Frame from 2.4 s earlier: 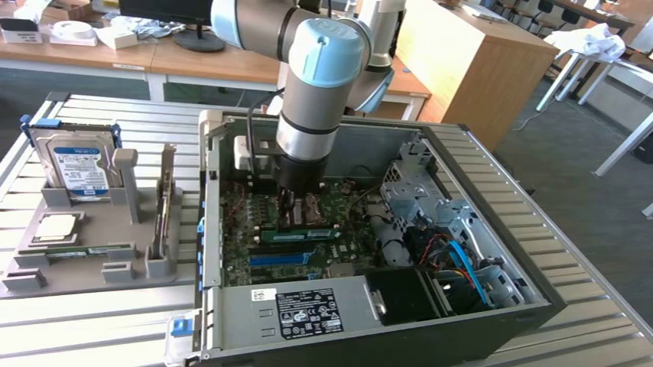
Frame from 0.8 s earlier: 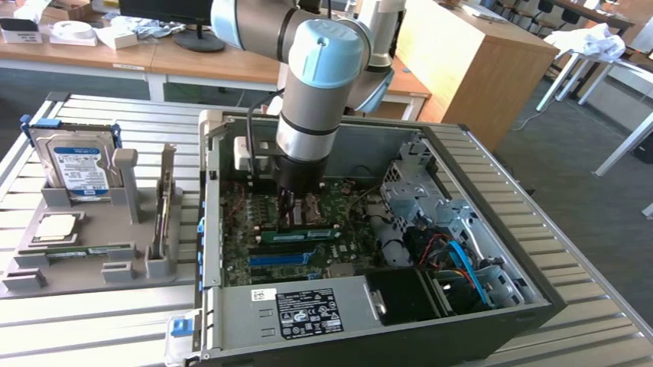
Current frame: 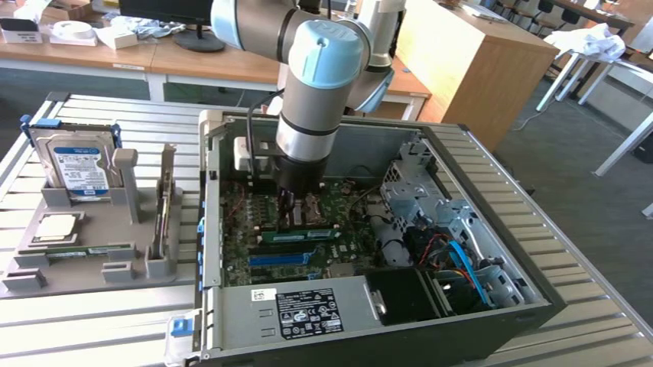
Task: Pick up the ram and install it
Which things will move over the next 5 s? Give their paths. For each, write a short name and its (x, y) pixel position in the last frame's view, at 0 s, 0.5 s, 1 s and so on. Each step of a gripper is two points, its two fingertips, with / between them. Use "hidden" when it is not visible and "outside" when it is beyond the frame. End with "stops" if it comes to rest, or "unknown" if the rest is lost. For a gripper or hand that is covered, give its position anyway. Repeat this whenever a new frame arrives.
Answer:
gripper: (282, 230)/(282, 231) (282, 231)/(282, 231) (282, 230)/(282, 231) (282, 227)/(282, 227) (283, 221)/(283, 221) (284, 214)/(284, 214) (286, 206)/(286, 206) (287, 198)/(287, 198) (288, 189)/(288, 189) (290, 182)/(290, 182) (291, 176)/(291, 176)

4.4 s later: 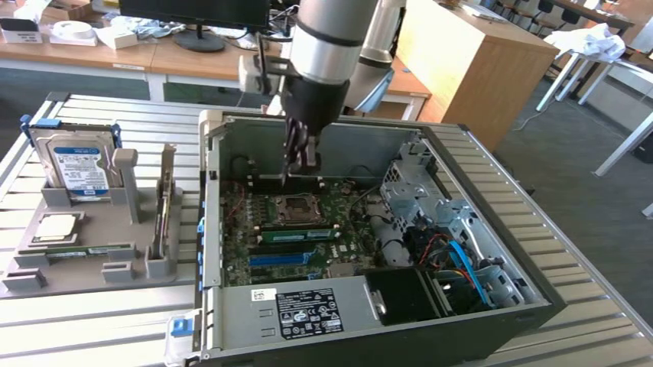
gripper: (290, 183)/(290, 183) (291, 177)/(291, 177) (291, 175)/(291, 176) (292, 175)/(292, 176) (295, 176)/(295, 176) (299, 176)/(299, 176) (303, 176)/(303, 176) (308, 176)/(308, 176) (312, 176)/(312, 176) (317, 176)/(317, 176) (321, 176)/(321, 176)

